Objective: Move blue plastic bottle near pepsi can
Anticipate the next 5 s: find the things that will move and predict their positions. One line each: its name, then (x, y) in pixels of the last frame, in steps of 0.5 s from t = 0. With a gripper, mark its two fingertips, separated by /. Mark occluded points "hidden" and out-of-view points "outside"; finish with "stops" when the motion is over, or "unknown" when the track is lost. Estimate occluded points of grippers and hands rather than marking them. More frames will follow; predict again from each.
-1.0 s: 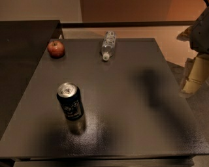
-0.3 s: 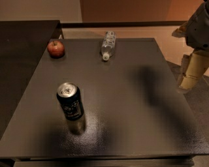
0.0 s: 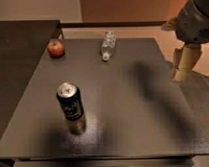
robot gripper with tan fingers: (162, 28)/(176, 83) (145, 23)/(165, 72) (130, 21)/(156, 67) (116, 23)/(148, 61) (104, 25)/(141, 56) (98, 30)/(137, 54) (94, 36)/(134, 53) (93, 40)/(132, 53) (96, 46)/(126, 54) (102, 50)/(119, 54) (103, 49)/(119, 53)

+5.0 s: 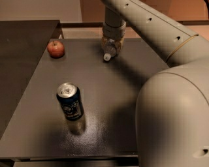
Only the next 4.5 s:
clear plastic bottle with white cap: (111, 45) (117, 47) (124, 52) (128, 66) (128, 83) (120, 91) (113, 99) (107, 105) (104, 107) (104, 109)
blue pepsi can: (70, 101) (70, 101) (70, 101) (70, 101) (70, 101) (70, 101) (70, 101) (70, 101) (70, 101) (61, 102)
robot gripper with tan fingers: (103, 49)/(119, 53) (108, 50)/(125, 56) (113, 55)/(132, 62) (115, 70)/(137, 76) (114, 88)/(138, 94) (106, 95)/(131, 101) (98, 103)/(124, 109) (92, 108)/(118, 114) (89, 108)/(116, 114) (75, 99)/(135, 116)

